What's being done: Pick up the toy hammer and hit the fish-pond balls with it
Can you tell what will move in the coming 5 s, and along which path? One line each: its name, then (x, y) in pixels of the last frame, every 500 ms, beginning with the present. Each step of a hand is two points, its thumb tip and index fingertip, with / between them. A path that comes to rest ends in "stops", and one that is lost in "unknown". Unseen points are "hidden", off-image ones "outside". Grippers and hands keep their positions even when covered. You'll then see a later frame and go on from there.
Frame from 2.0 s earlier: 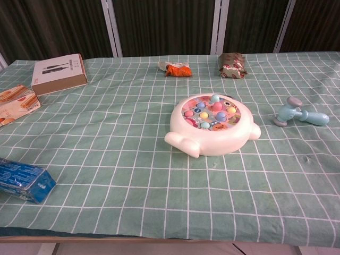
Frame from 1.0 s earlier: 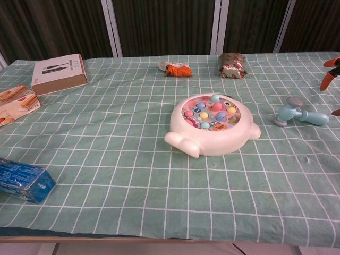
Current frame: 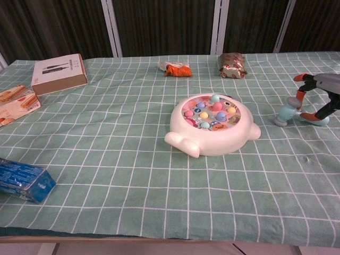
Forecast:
light blue toy hammer: (300, 113) (300, 113) (300, 113) (299, 112) (299, 112) (299, 112) (301, 110) (300, 87) (257, 77) (242, 91) (238, 94)
right robot hand: (300, 115)/(294, 79) (299, 116)/(293, 81) (298, 117)/(293, 82) (298, 116)/(294, 96) (298, 115)/(297, 106) (297, 115)/(298, 108) (298, 114)/(300, 106) (297, 91)/(300, 83) (254, 80)/(253, 72) (240, 95)/(238, 87) (236, 98)/(234, 90)

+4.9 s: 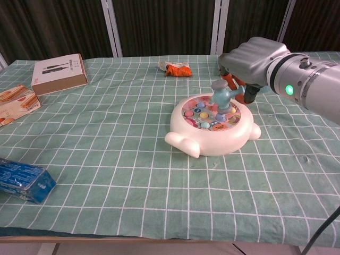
light blue toy hammer: (238, 94) (237, 96) (232, 81) (231, 85) (234, 89) (237, 77) (231, 76) (231, 83) (236, 75) (267, 62) (311, 88)
right robot hand: (236, 98)/(234, 89) (236, 100)/(234, 91) (230, 85)/(228, 77) (231, 88)/(230, 80) (235, 92)/(233, 84) (236, 81)/(235, 73) (231, 80)/(230, 72) (231, 87)/(230, 79) (236, 79)/(235, 71) (263, 67)/(262, 58) (309, 93)/(310, 84)

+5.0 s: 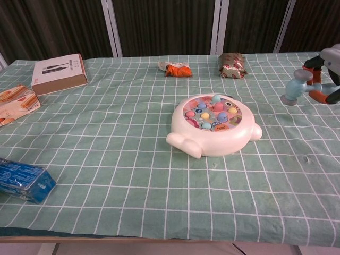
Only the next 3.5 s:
light blue toy hammer: (311, 88) (309, 106) (307, 115) (308, 118) (310, 118) stops
right robot hand: (309, 93)/(310, 84) (307, 110)/(308, 102) (304, 119)/(305, 111) (305, 122)/(306, 114) (309, 123)/(307, 111) (311, 124)/(307, 108) (319, 123)/(308, 103) (339, 112)/(324, 72)

